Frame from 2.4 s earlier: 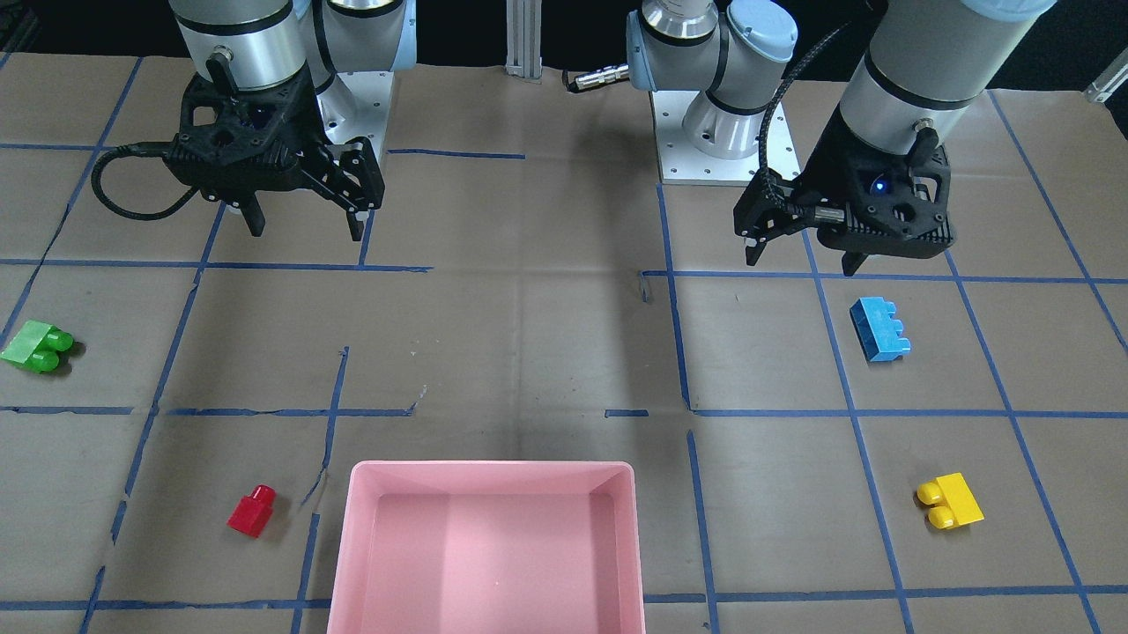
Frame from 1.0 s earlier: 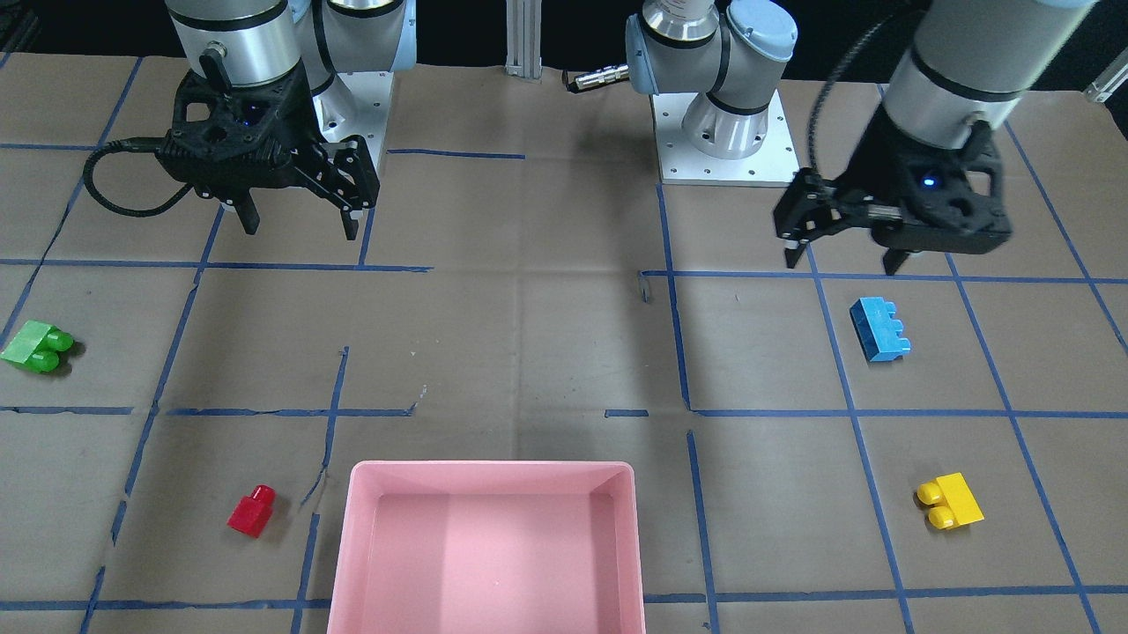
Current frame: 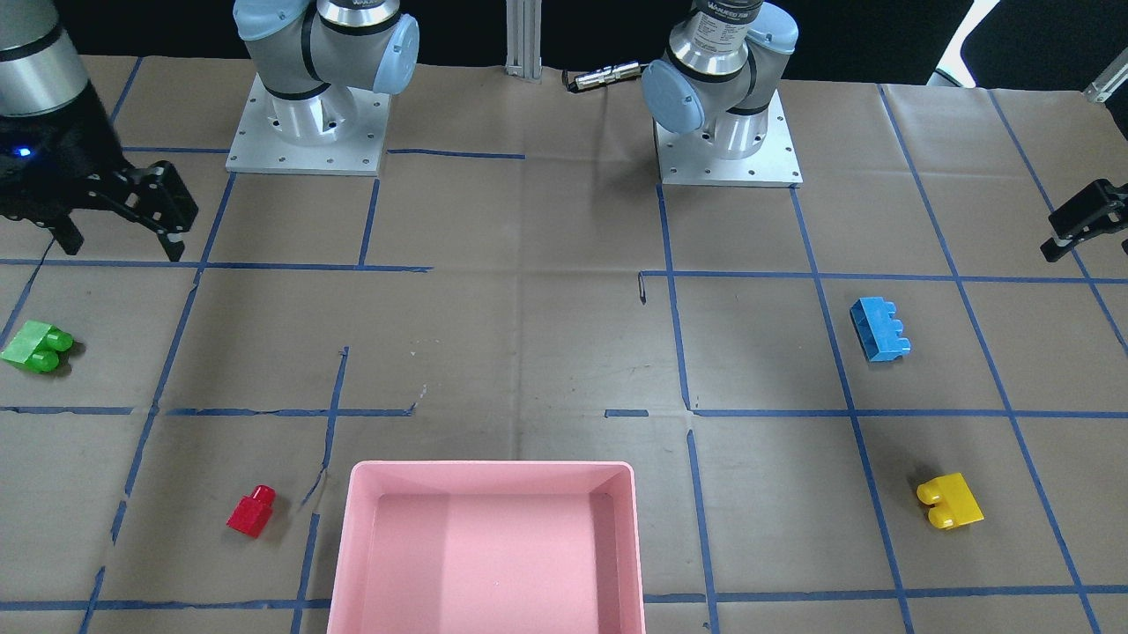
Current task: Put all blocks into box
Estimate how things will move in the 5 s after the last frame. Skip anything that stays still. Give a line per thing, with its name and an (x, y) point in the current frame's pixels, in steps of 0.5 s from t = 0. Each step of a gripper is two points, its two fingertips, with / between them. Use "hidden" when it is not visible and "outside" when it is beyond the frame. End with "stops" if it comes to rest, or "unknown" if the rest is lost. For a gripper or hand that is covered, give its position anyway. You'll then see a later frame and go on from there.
blue block: (880, 329) (880, 329) (880, 329) (880, 329) (880, 329) (880, 329) (880, 329) (880, 329) (913, 336) (967, 346) (896, 400)
robot's left gripper: (1103, 254)/(1032, 256) (1037, 279)/(973, 283) (970, 303)/(913, 308) (935, 325)/(882, 330) (917, 337)/(866, 341) (911, 345)/(859, 351) (903, 346)/(859, 350) (897, 345)/(863, 349) (921, 345)/(885, 348) (1001, 354)/(958, 355) (948, 434)/(896, 437)
robot's right gripper: (142, 258)/(51, 249) (56, 276)/outside (42, 294)/outside (41, 334)/outside (48, 352)/outside (52, 352)/outside (61, 353)/outside (64, 354)/(3, 349) (59, 356)/(10, 351) (52, 355)/(18, 351) (49, 353)/(16, 350)

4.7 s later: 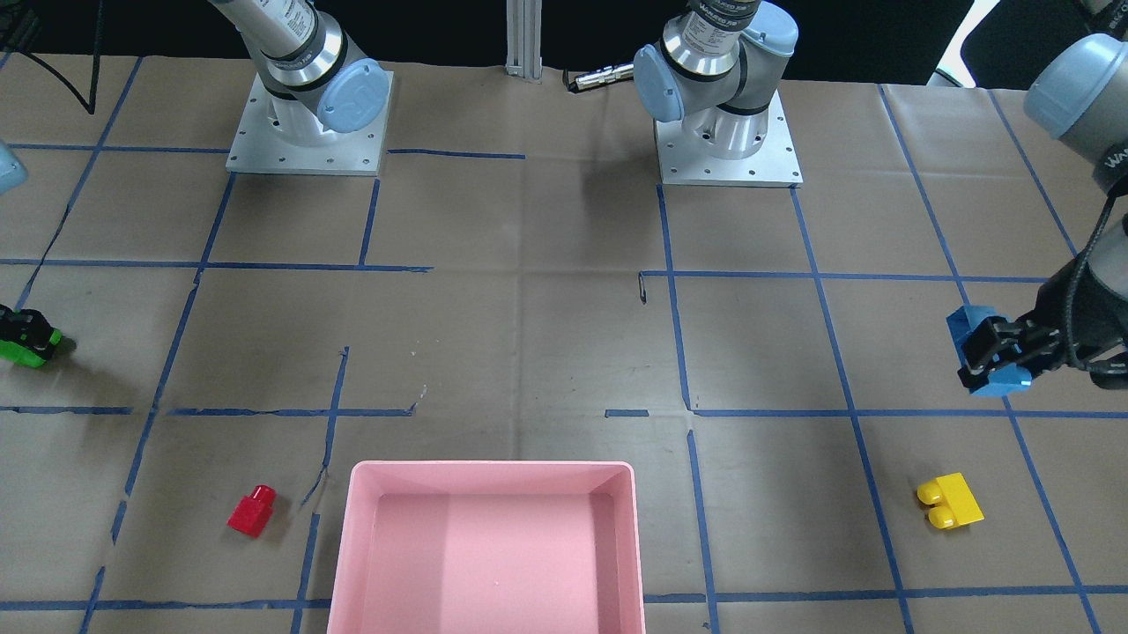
blue block: (989, 350) (833, 434) (702, 498) (623, 534) (633, 537) (642, 539) (636, 543) (591, 552) (580, 560) (571, 567) (564, 572)
green block: (28, 345) (28, 345) (26, 345) (21, 344) (17, 342) (12, 340) (9, 338) hidden hidden hidden (347, 451)
robot's left gripper: (1006, 380)/(959, 381) (873, 470)/(817, 473) (685, 545)/(625, 550) (635, 572)/(574, 578) (638, 573)/(577, 579) (672, 573)/(609, 579) (685, 575)/(621, 580) (629, 569)/(570, 573) (618, 564)/(538, 572) (774, 562)/(680, 575) (1015, 555)/(922, 568)
robot's right gripper: (50, 354)/(17, 350) (48, 353)/(14, 350) (43, 352)/(9, 349) (35, 350)/(1, 346) (28, 351)/outside (11, 346)/(4, 345) outside outside (91, 390)/(88, 390) (277, 418)/(275, 418) (423, 527)/(420, 526)

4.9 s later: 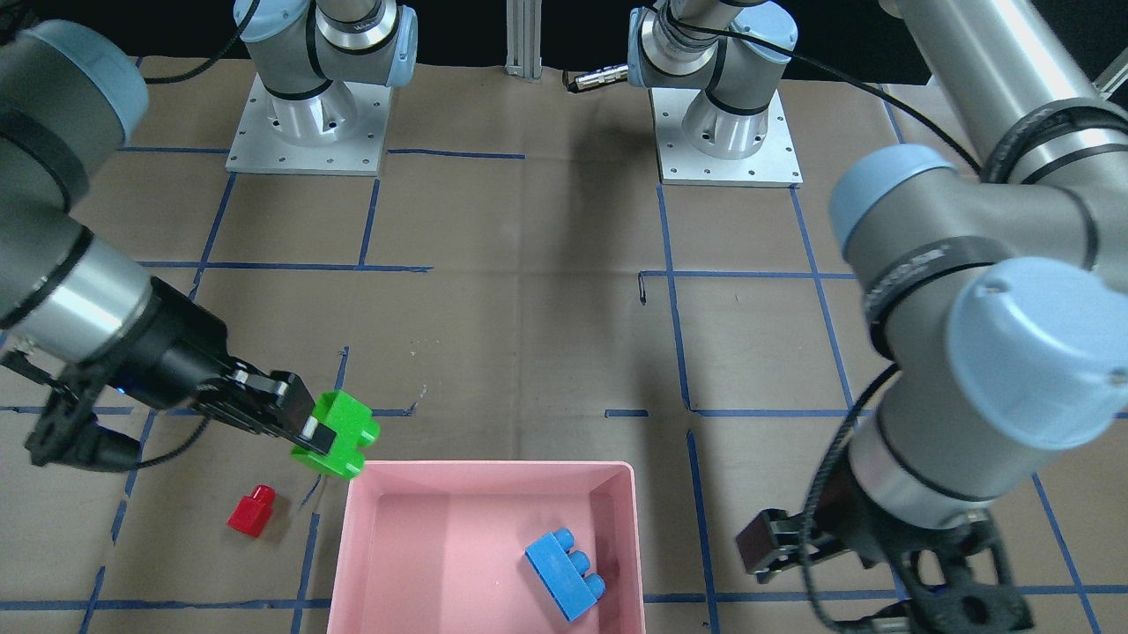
green block: (338, 433) (372, 502) (407, 571) (430, 618) stops
yellow block: hidden hidden hidden (950, 502) (950, 502) (950, 502) (950, 502) (950, 502) (955, 503) (938, 508) (855, 522)
robot's left gripper: (960, 557)/(866, 571) (1107, 536)/(1019, 545) (1126, 506)/(1051, 518) (1068, 492)/(1002, 505) (1007, 493)/(947, 505) (974, 488)/(917, 500) (978, 494)/(921, 506) (974, 497)/(922, 508) (973, 504)/(932, 513) (981, 507)/(944, 515) (1032, 521)/(988, 528)
robot's right gripper: (395, 498)/(392, 498) (461, 559)/(452, 558) (471, 558)/(410, 554) (303, 497)/(219, 495) (228, 452)/(152, 443) (247, 474)/(179, 459) (268, 498)/(206, 481) (276, 512)/(217, 496) (276, 516)/(219, 500) (264, 515)/(237, 507) (249, 515)/(225, 508)

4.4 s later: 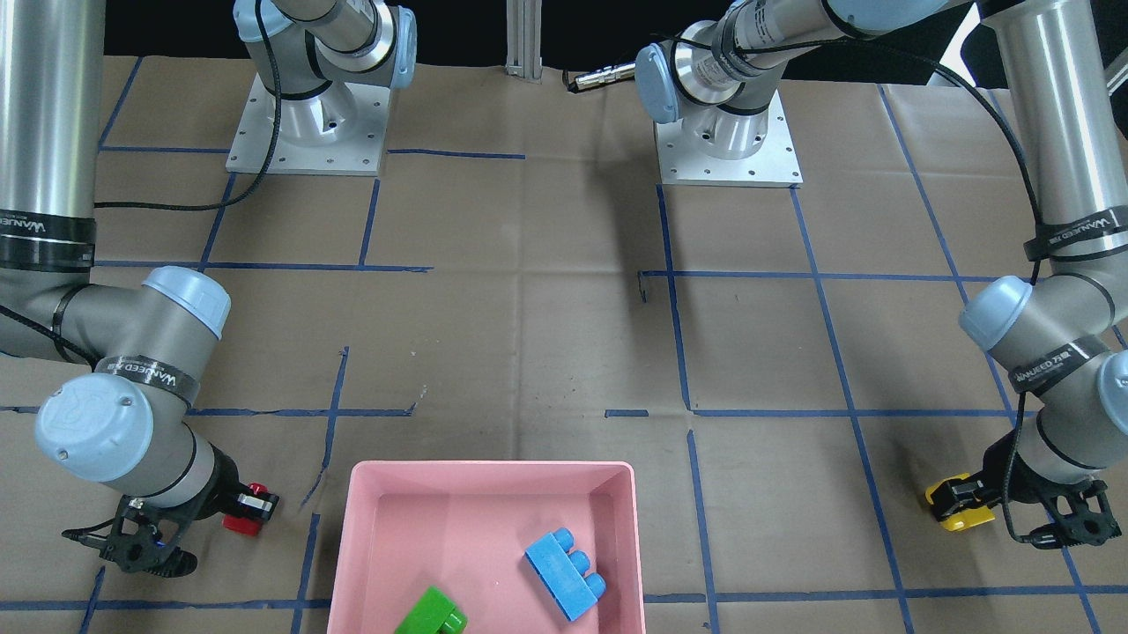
red block: (248, 509) (240, 505) (231, 501) (222, 497) (294, 504) (368, 512) (442, 519) (459, 527) (474, 534) stops
yellow block: (961, 504) (877, 518) (794, 533) (710, 547) (648, 572) (586, 597) (525, 622) stops
robot's left gripper: (975, 506)/(938, 514) (1017, 514)/(975, 521) (999, 552)/(948, 562) (743, 553)/(688, 562) (607, 543)/(553, 548) (614, 550)/(534, 558) (755, 553)/(668, 560) (895, 485)/(802, 485) (881, 328)/(790, 327) (847, 251)/(758, 247) (823, 247)/(732, 238)
robot's right gripper: (268, 515)/(232, 504) (255, 517)/(231, 510) (227, 498)/(201, 491) (243, 501)/(216, 493) (327, 512)/(304, 507) (409, 514)/(387, 511) (461, 523)/(438, 520) (486, 523)/(431, 517) (419, 522)/(344, 521) (329, 433)/(235, 440) (317, 292)/(223, 296)

